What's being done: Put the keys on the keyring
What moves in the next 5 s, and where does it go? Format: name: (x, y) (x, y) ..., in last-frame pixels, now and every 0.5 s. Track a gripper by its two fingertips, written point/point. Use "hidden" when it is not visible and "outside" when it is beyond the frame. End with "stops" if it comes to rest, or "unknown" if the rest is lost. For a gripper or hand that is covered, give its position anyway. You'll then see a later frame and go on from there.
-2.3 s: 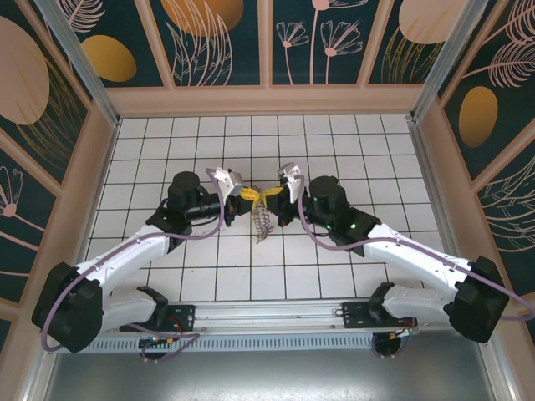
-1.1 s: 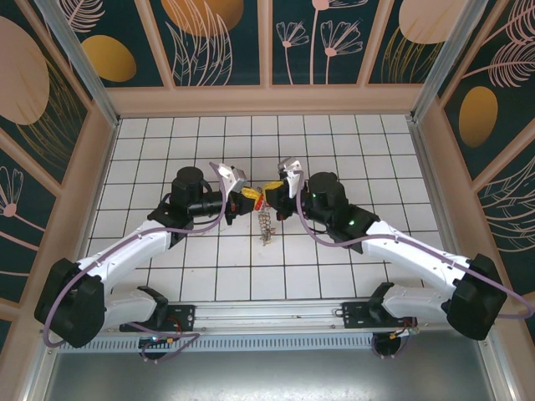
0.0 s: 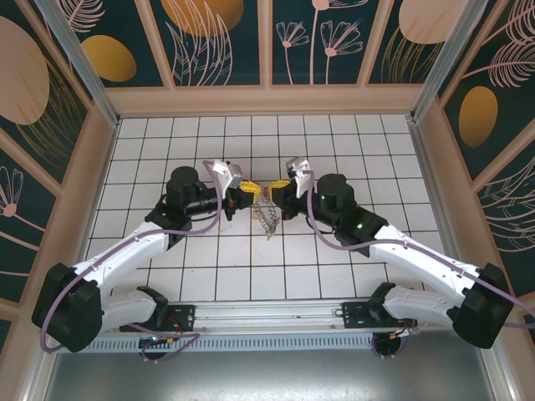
key with red tag: (267, 195) (264, 199) (264, 201) (265, 201) hidden hidden hidden (274, 206) stops
robot's left gripper: (260, 190)/(261, 190) (260, 190)/(260, 190) (260, 190)/(261, 191) (260, 190)/(260, 191) (260, 190)/(260, 190) (260, 186)/(261, 187) (260, 186)/(261, 187) (262, 189)/(262, 190) (267, 200)/(267, 201) stops
robot's right gripper: (270, 186)/(271, 186) (267, 190)/(267, 190) (265, 188)/(265, 187) (265, 183)/(265, 183) (266, 184)/(266, 184) (268, 184)/(268, 184) (270, 185)/(272, 184) (277, 190)/(283, 180) (275, 203)/(277, 193) (274, 205)/(275, 198) (273, 203)/(274, 203)

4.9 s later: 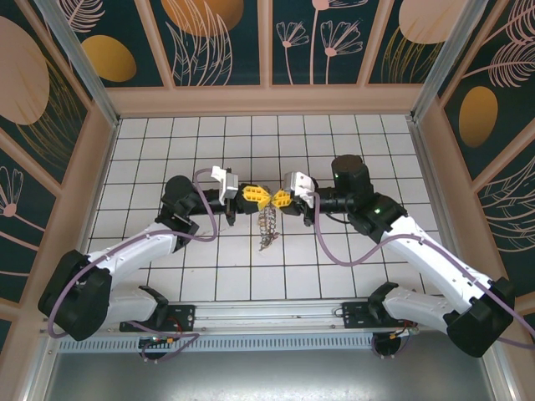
large metal keyring with small rings: (267, 217) (273, 226) (273, 235) (276, 239) (277, 237) (273, 235) (270, 233) (270, 231) (271, 229) (274, 228) (281, 230)
key with red tag: (272, 206) (277, 214) (280, 229) (268, 236) (273, 234) (281, 230) (280, 227) (282, 226) (283, 225) stops
key with yellow tag: (262, 219) (264, 214) (266, 224) (271, 228) (275, 227) (273, 223) (269, 221) (272, 219) stops
robot's left gripper: (269, 197)/(269, 198) (269, 202)/(269, 209) (271, 210)/(270, 218) (276, 211)/(274, 222) (272, 214)/(270, 226) (275, 209)/(274, 216) (273, 215)/(273, 215) (276, 210)/(276, 211) (277, 209)/(277, 210) stops
robot's right gripper: (273, 202)/(273, 202) (277, 211)/(277, 211) (279, 222)/(279, 222) (281, 225)/(281, 225) (283, 224)/(283, 224) (277, 218)/(277, 218) (276, 216)/(277, 216) (281, 213)/(282, 207) (281, 215)/(281, 214) (286, 217)/(287, 217) (289, 224)/(291, 216)

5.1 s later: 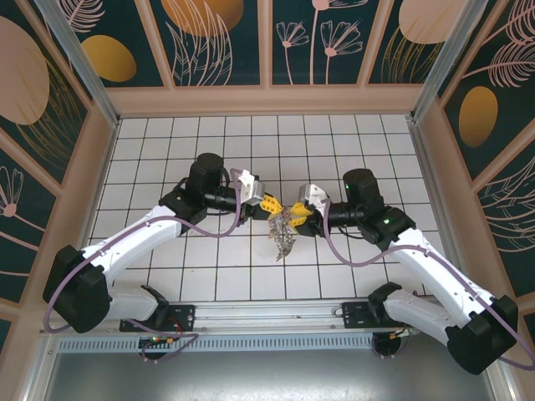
robot's left gripper: (280, 209)/(280, 210) (282, 208)/(281, 208) (281, 208)/(281, 209) (280, 210)/(280, 211) (280, 209)/(280, 210) (280, 209)/(280, 210) (275, 216)/(275, 217) (277, 213)/(275, 221) (278, 210)/(277, 216) (279, 215)/(279, 216) (283, 209)/(283, 210)
robot's right gripper: (289, 223)/(291, 214) (287, 217)/(288, 208) (283, 213)/(284, 212) (282, 213)/(283, 211) (282, 217)/(283, 206) (282, 214)/(282, 214) (283, 215)/(283, 215) (284, 215)/(284, 214) (282, 219)/(282, 218) (281, 217)/(281, 217) (285, 216)/(286, 210)

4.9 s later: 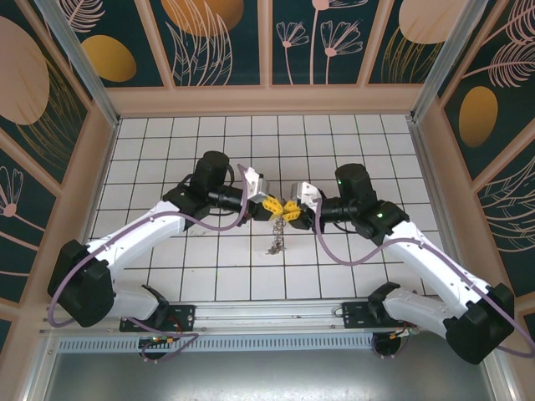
key with red tag: (283, 221) (284, 219) (284, 219) (283, 219) (284, 219) (284, 221) (284, 223) (285, 228) (283, 234) (282, 231) (281, 229)
key with yellow tag: (274, 217) (275, 218) (267, 225) (262, 228) (266, 228) (268, 232) (272, 227) (281, 227) (280, 231) (271, 229) (271, 225)
robot's left gripper: (282, 211)/(282, 212) (283, 210)/(283, 210) (282, 210)/(282, 211) (282, 208)/(282, 209) (282, 209)/(282, 210) (281, 213)/(281, 214) (282, 212)/(281, 213) (280, 210)/(279, 217) (276, 219)/(276, 227) (277, 221)/(277, 225) (277, 218)/(277, 219)
robot's right gripper: (283, 217)/(284, 211) (288, 216)/(289, 210) (284, 215)/(284, 212) (282, 213)/(283, 210) (284, 213)/(284, 213) (284, 216)/(284, 210) (283, 216)/(284, 213) (285, 217)/(285, 217) (282, 223)/(282, 223) stops

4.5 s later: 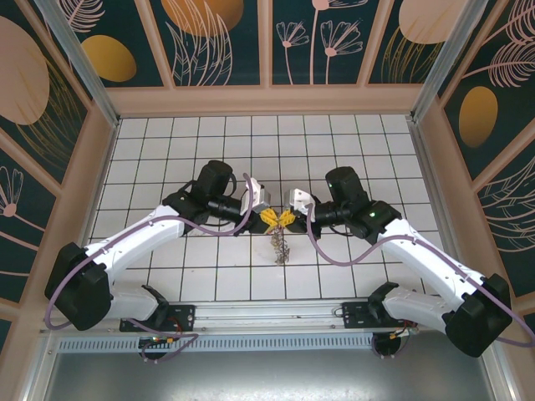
robot's left gripper: (277, 221)/(277, 225) (277, 218)/(277, 219) (278, 216)/(278, 217) (280, 218)/(280, 219) (281, 211)/(281, 211) (278, 212)/(277, 218) (276, 218)/(275, 225) (277, 219)/(276, 224) (268, 206)/(269, 217) (276, 218)/(275, 224) (276, 217)/(276, 223)

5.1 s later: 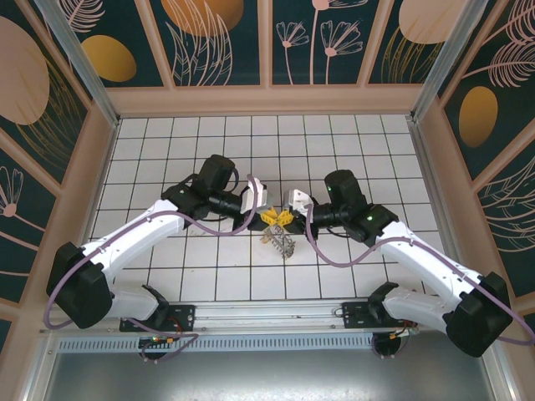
key with yellow tag: (267, 236) (271, 229) (273, 226) (274, 225) (273, 223) (272, 224) (272, 223) (271, 225) (271, 226) (270, 226) hidden
robot's right gripper: (278, 222)/(278, 222) (278, 221)/(278, 221) (281, 222)/(282, 217) (286, 226)/(287, 216) (289, 232)/(291, 222) (286, 235)/(288, 226) (281, 229)/(283, 220) (284, 223)/(284, 223) (287, 220)/(287, 220) (284, 214)/(284, 213) (291, 211)/(290, 211)

